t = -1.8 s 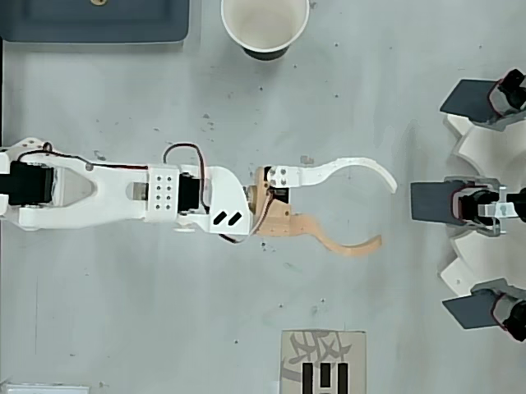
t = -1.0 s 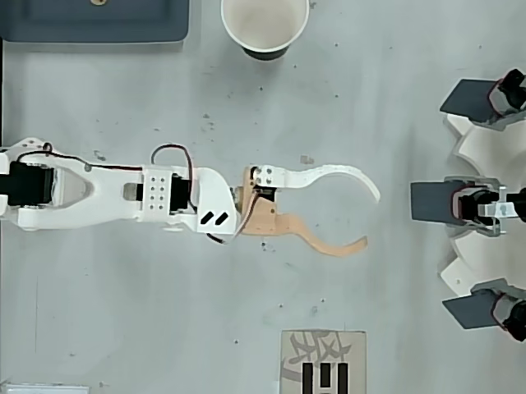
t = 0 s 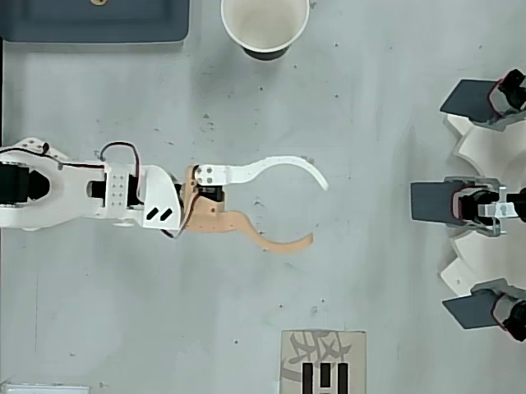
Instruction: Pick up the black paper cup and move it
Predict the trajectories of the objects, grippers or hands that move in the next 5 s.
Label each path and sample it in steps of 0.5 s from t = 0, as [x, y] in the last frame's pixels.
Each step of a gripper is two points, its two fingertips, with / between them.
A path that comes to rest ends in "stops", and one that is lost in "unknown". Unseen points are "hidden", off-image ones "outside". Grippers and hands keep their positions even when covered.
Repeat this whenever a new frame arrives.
gripper: [292, 207]/[293, 192] [272, 206]/[273, 172] [254, 201]/[253, 150] [243, 154]/[232, 95] [230, 111]/[208, 50] [230, 93]/[205, 33] [239, 66]/[209, 10] [257, 45]/outside [271, 33]/outside [280, 32]/outside [277, 15]/outside

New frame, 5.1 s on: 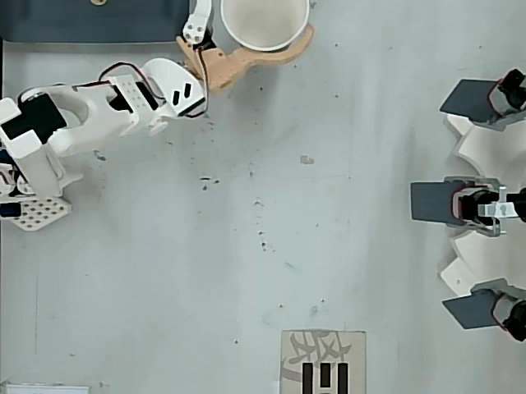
black paper cup with white interior: [265, 13] [265, 13] [267, 13] [273, 13] [265, 20] [248, 60] [237, 88] [239, 132] [246, 172] [268, 194] [303, 202]
gripper: [278, 15]/outside [279, 17]/outside [281, 17]/outside [280, 18]/[273, 7] [274, 24]/[268, 14] [254, 64]/[249, 53] [246, 89]/[241, 78] [244, 130]/[241, 118] [250, 176]/[249, 164] [273, 200]/[274, 185] [303, 206]/[304, 191]

